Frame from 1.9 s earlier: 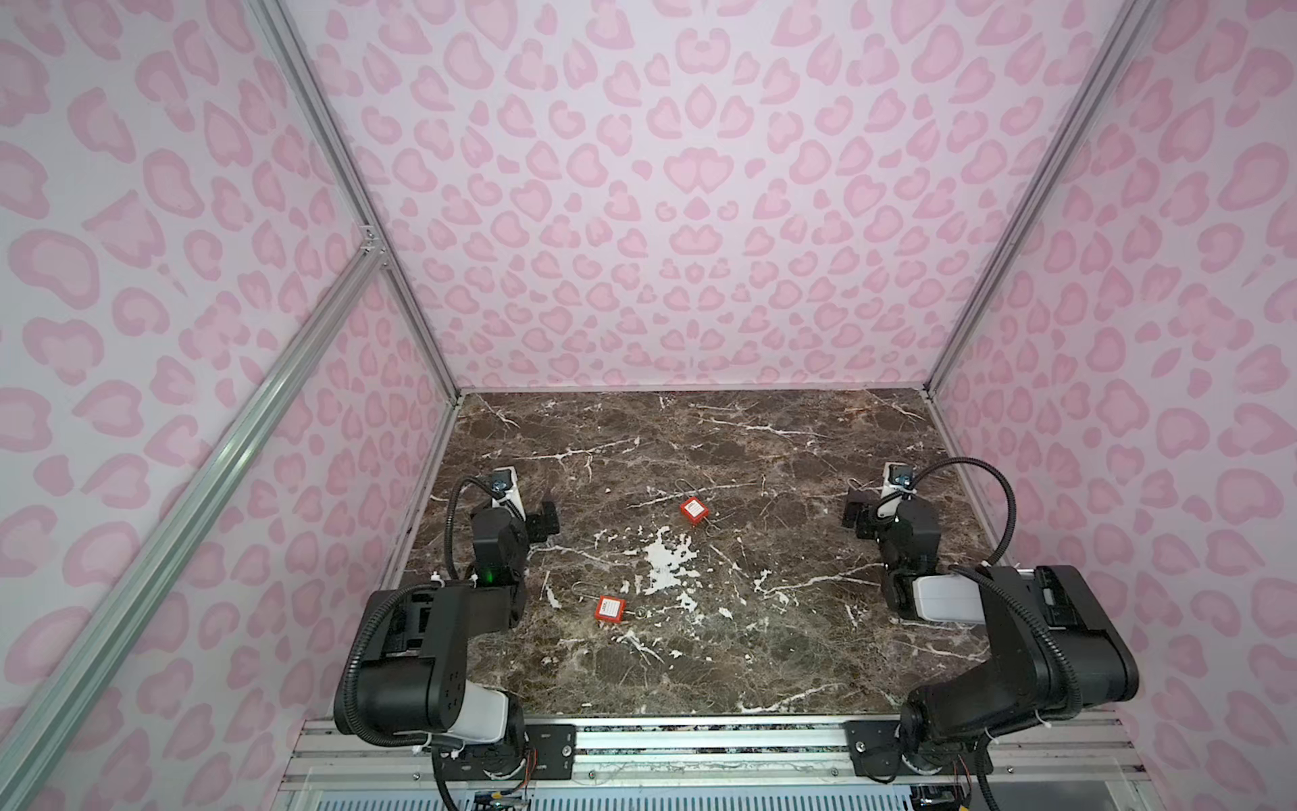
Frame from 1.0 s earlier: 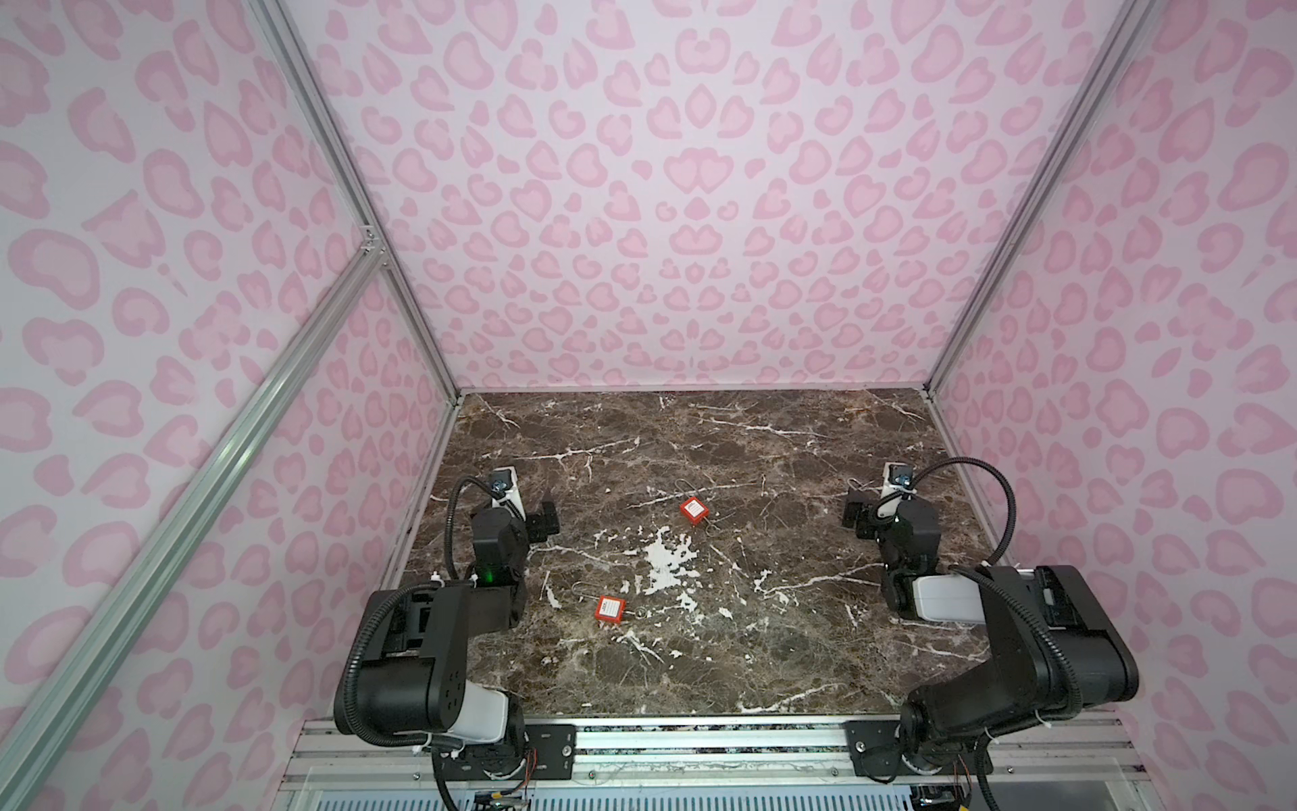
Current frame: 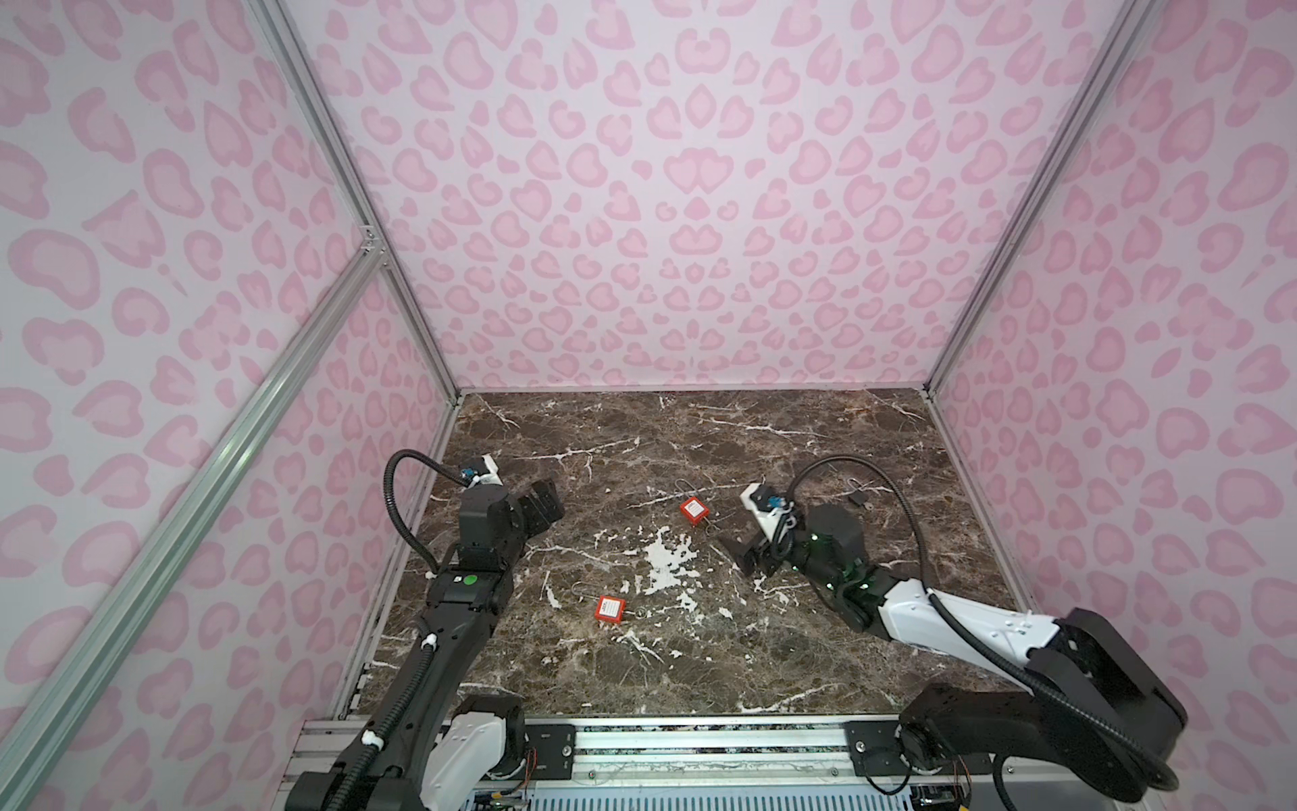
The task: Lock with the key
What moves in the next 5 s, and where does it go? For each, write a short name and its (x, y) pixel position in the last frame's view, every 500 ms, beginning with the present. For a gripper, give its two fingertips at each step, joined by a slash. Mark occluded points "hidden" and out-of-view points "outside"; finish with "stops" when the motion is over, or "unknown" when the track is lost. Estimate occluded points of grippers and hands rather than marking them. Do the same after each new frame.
red padlock: (604, 608) (604, 608) (604, 608) (604, 607) (606, 604) (615, 572) (625, 534) (625, 527) (624, 522) (628, 491) (648, 446)
small metal key: (628, 612) hidden hidden hidden hidden hidden hidden hidden hidden (653, 505) (674, 461)
robot's left gripper: (506, 504)/(551, 481) (520, 560)/(559, 530) (534, 581)/(569, 548) (540, 585)/(572, 552) (550, 587)/(576, 559) (580, 568)/(604, 547) (608, 540)/(625, 531) (615, 534)/(626, 528) (619, 528)/(624, 525) (621, 493)/(627, 490) (644, 437)/(649, 435)
robot's right gripper: (719, 536)/(754, 499) (626, 617)/(634, 571) (615, 625)/(621, 588) (614, 621)/(618, 597) (614, 617)/(616, 598) (626, 570)/(632, 552) (629, 546)/(636, 529) (626, 543)/(632, 527) (624, 546)/(636, 518) (676, 473)/(692, 458) (687, 436)/(692, 437)

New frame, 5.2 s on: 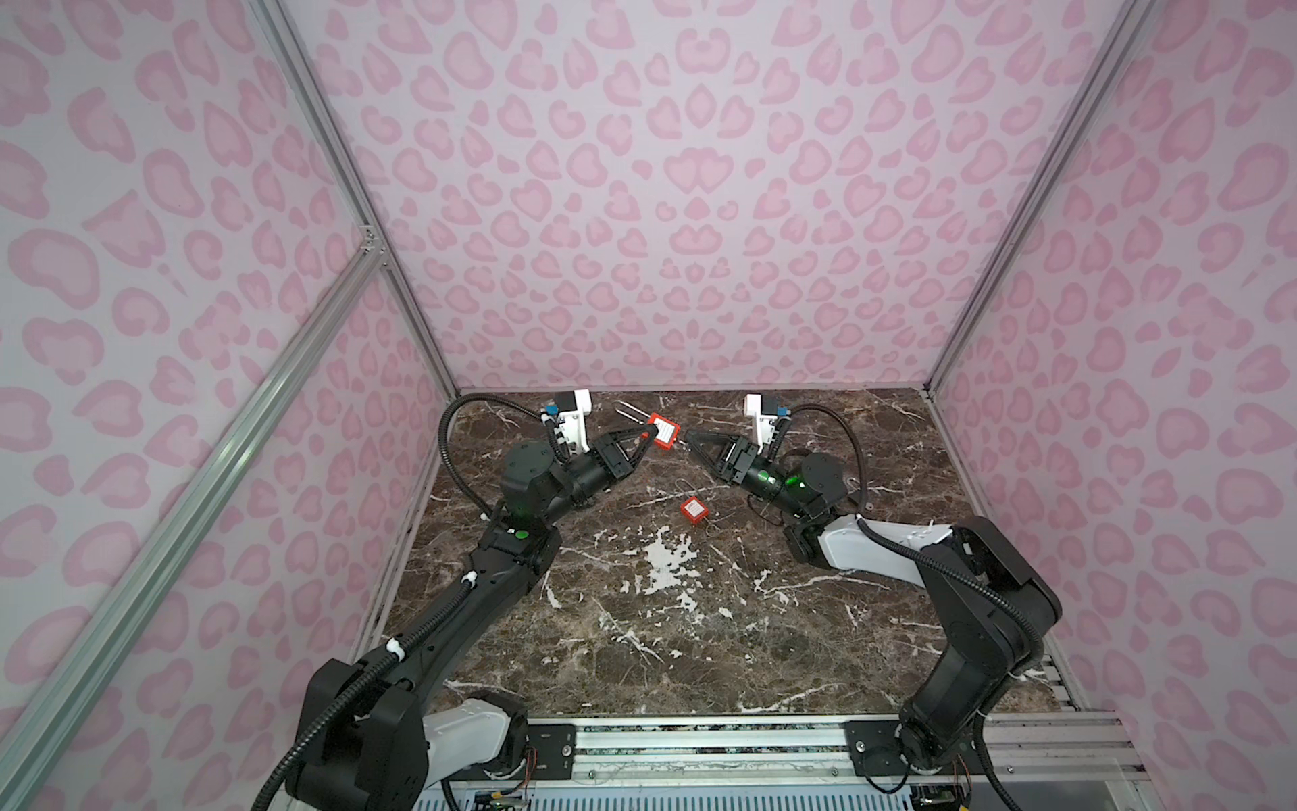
red padlock: (657, 428) (660, 422) (664, 421) (670, 420) (687, 434) (697, 481) (702, 494) (708, 493) (708, 493) (701, 489) (694, 483)
robot's left gripper: (652, 432)/(655, 429) (656, 425)/(658, 423) (657, 428)/(660, 426) (650, 434)/(659, 427) (639, 435)/(652, 431) (631, 450)/(649, 459) (649, 470)/(662, 485) (661, 486)/(666, 496) (667, 493)/(667, 495) (670, 494)/(670, 495) (661, 483)/(667, 493)
robot's right gripper: (687, 433)/(685, 438) (671, 429)/(665, 433) (665, 428)/(663, 430) (676, 425)/(673, 426) (695, 436)/(694, 436) (705, 486)/(706, 480) (715, 501)/(714, 494) (720, 500)/(718, 493) (718, 499)/(716, 491) (711, 500)/(709, 493) (709, 491)/(707, 484)

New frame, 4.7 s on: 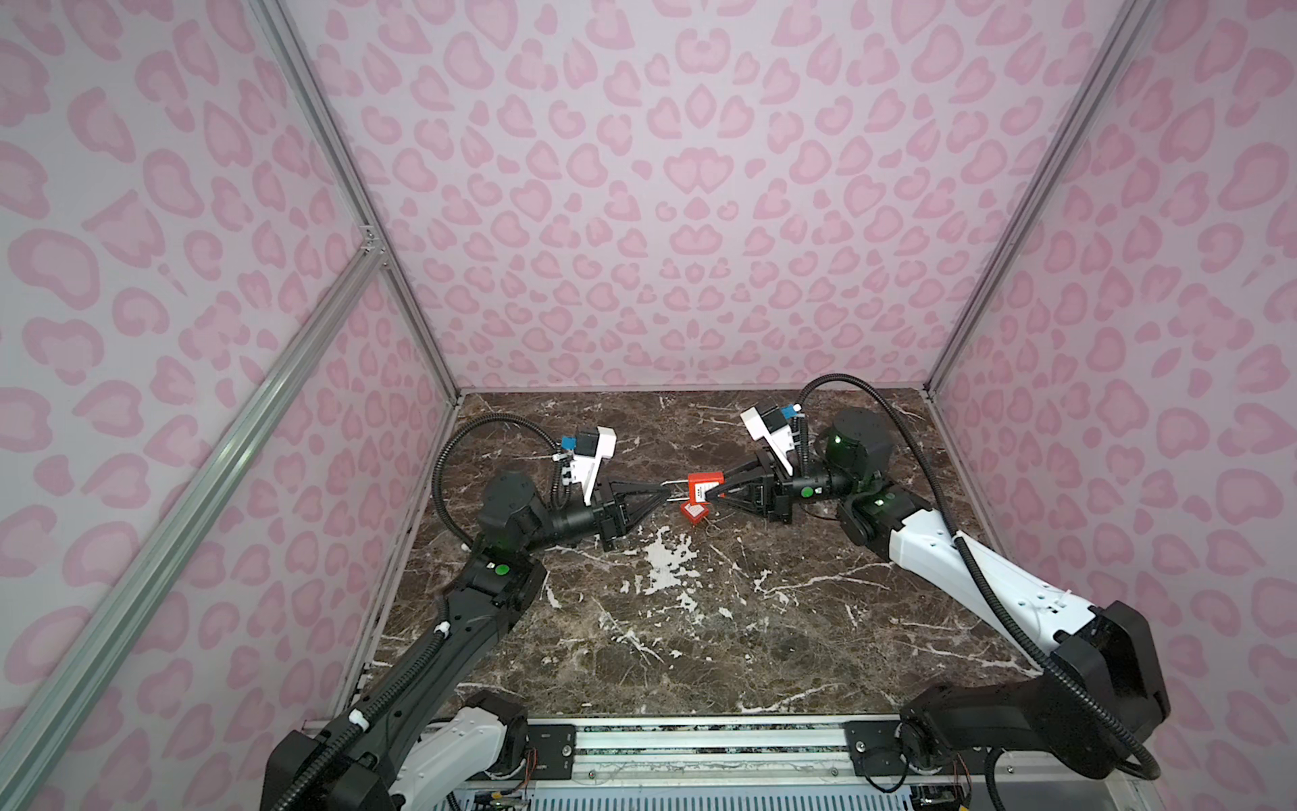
red padlock: (697, 487) (693, 481) (686, 476) (675, 472) stops
robot's right gripper: (705, 497)/(703, 490) (709, 488)/(708, 481) (695, 482)/(692, 477) (683, 475)/(679, 470) (676, 476)/(673, 472) (673, 474)/(669, 468) (684, 470)/(675, 457) (698, 463)/(689, 451) (693, 474)/(688, 461) (691, 493)/(691, 473) (719, 498)/(720, 474)

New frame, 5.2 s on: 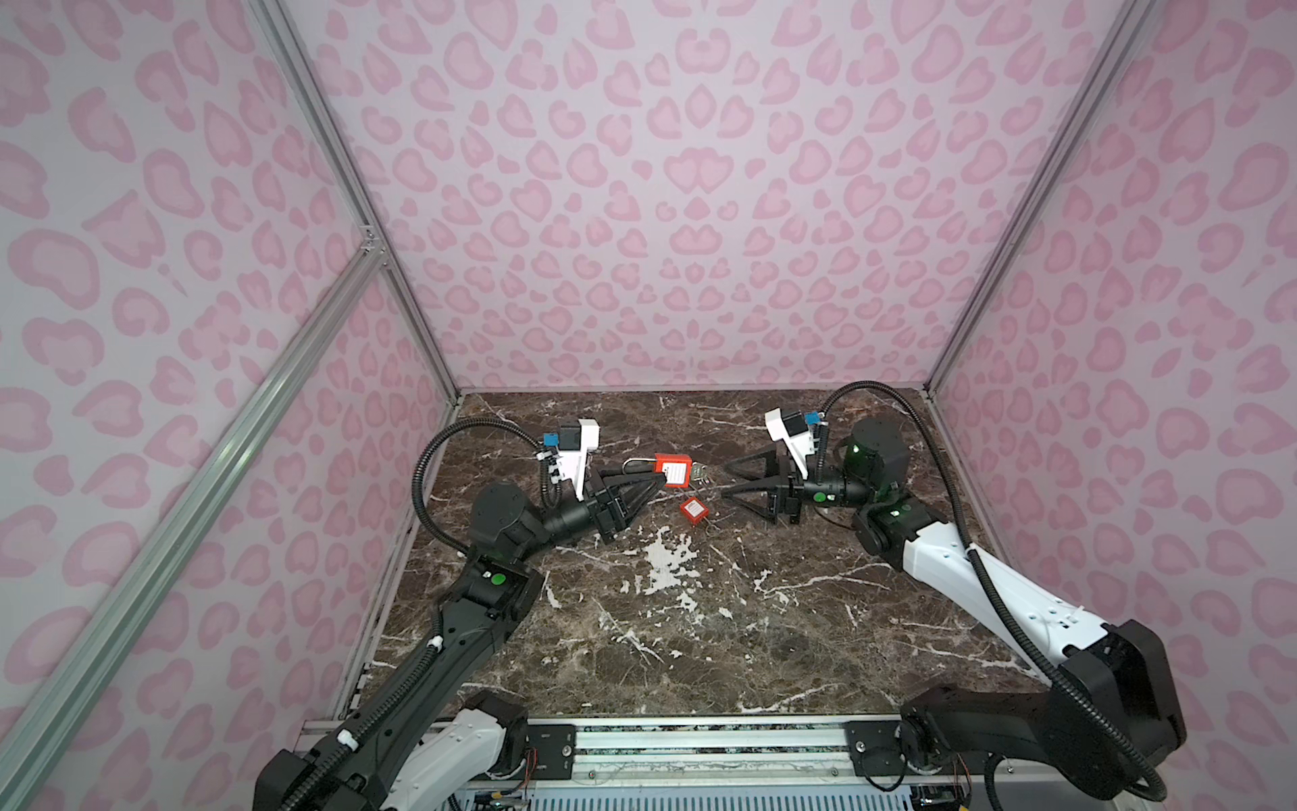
red padlock: (667, 470) (667, 470) (667, 470) (667, 470) (669, 472) (671, 474) (667, 472) (668, 474) (668, 510) (667, 547) (665, 563)
small metal key: (699, 472) (699, 472) (699, 472) (699, 472) (701, 472) (703, 474) (715, 474) (722, 473) (735, 470) stops
robot's left gripper: (660, 471)/(664, 476) (660, 471)/(664, 476) (660, 471)/(665, 476) (661, 471)/(665, 476) (661, 472)/(665, 477) (662, 473)/(666, 478) (661, 472)/(665, 477) (662, 472)/(667, 476) (663, 516)/(670, 517) (663, 553)/(670, 553) (660, 570)/(667, 570)
robot's right gripper: (723, 492)/(724, 468) (720, 471)/(719, 448) (703, 472)/(700, 454) (700, 469)/(699, 463) (698, 470)/(698, 469) (706, 471)/(706, 470) (720, 472)/(719, 471) (728, 470)/(728, 469) (744, 466)/(744, 465) stops

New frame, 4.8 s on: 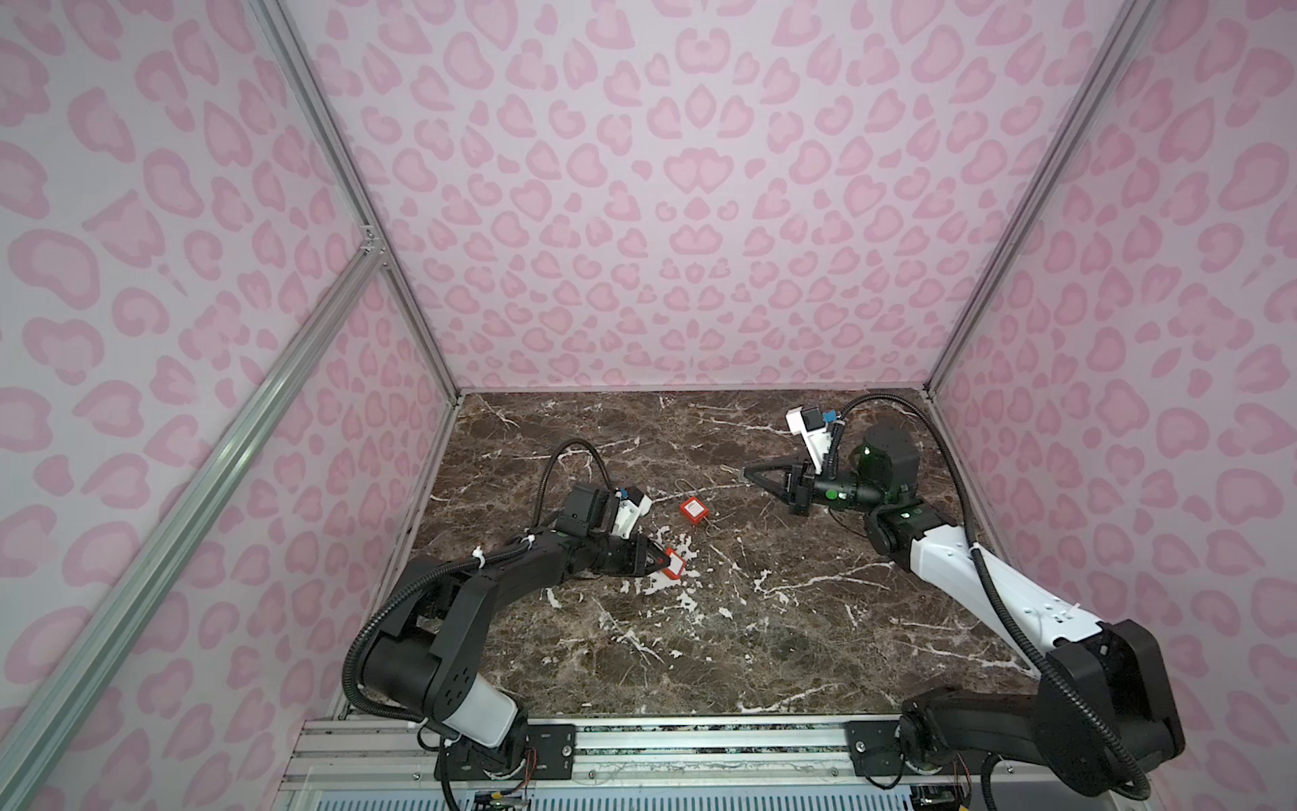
small metal key: (740, 474) (740, 476) (742, 478) (742, 481) (743, 483) (743, 488) (741, 503) (736, 521) (729, 540) (723, 556) (719, 560)
robot's left gripper: (662, 563)/(669, 563) (661, 571)/(668, 571) (654, 561)/(674, 560) (656, 547)/(677, 545) (670, 544)/(690, 540) (678, 542)/(699, 540) (667, 522)/(692, 521) (649, 510)/(677, 510) (642, 519)/(671, 519) stops
robot's right gripper: (745, 472)/(746, 471) (745, 473)/(746, 473) (746, 475)/(747, 474) (747, 480)/(748, 479) (748, 481)/(748, 481) (749, 482)/(749, 482) (749, 490)/(750, 489) (733, 526)/(734, 526) (737, 542)/(737, 543) (727, 557)/(727, 558) (724, 563)/(724, 564)

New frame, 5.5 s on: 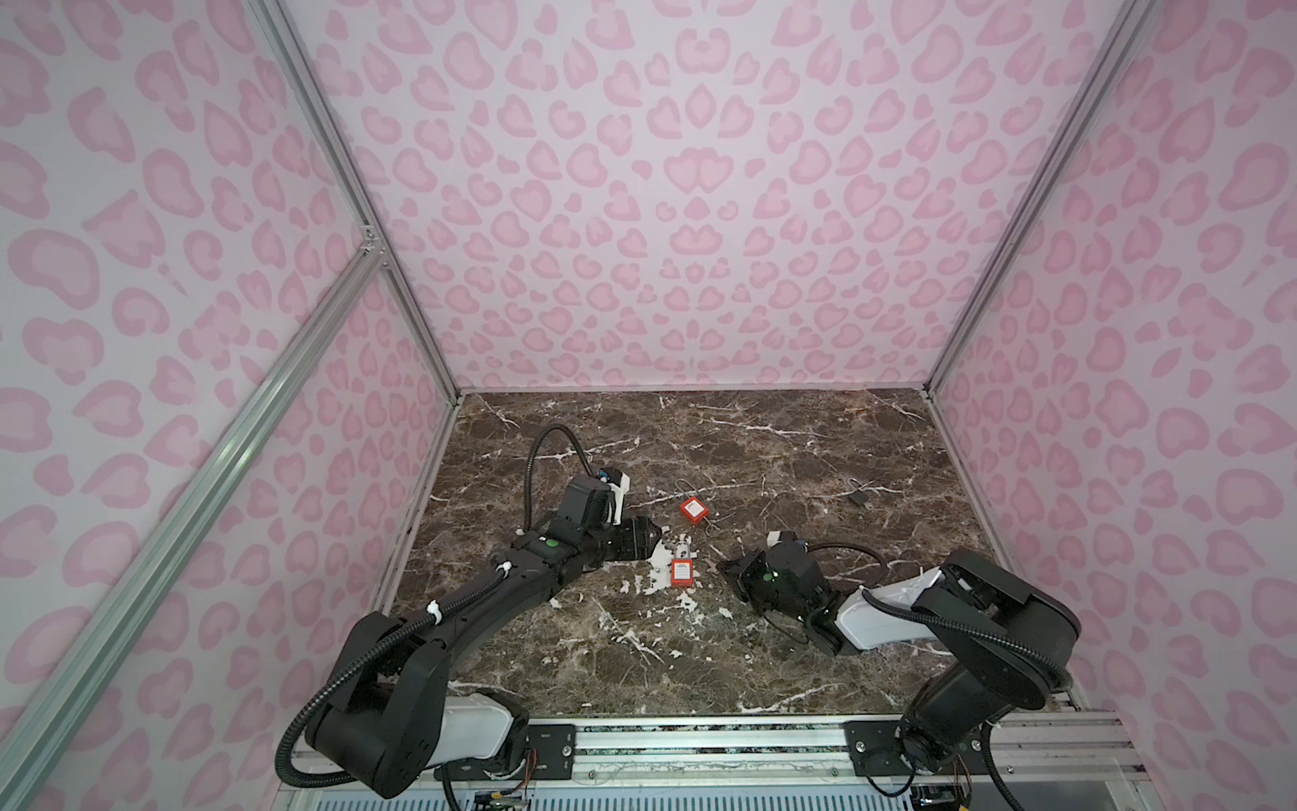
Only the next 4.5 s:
robot's right gripper: (719, 565)/(719, 566) (714, 558)/(722, 575) (713, 553)/(725, 579) (711, 552)/(725, 578) (709, 552)/(723, 579) (706, 551)/(720, 578) (703, 494)/(732, 501) (688, 498)/(713, 489) (682, 520)/(705, 504) (684, 515)/(697, 505)

